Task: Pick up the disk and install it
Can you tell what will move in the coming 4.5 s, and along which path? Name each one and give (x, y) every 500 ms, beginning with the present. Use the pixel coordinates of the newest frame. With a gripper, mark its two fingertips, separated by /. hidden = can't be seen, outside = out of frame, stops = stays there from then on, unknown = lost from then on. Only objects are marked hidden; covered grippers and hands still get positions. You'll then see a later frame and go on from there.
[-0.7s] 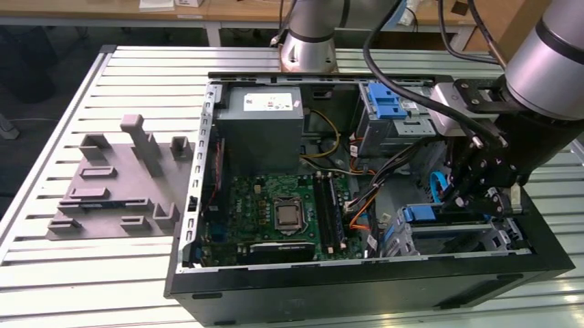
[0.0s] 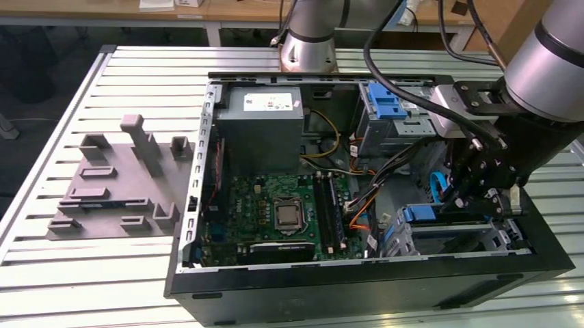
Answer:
black robot gripper: (439, 209)/(444, 210) (439, 209)/(444, 211) (439, 210)/(445, 211) (440, 210)/(446, 211) (441, 210)/(446, 211) (442, 209)/(448, 211) (445, 207)/(451, 208) (450, 201)/(455, 203) (449, 198)/(454, 200) (448, 196)/(454, 198)

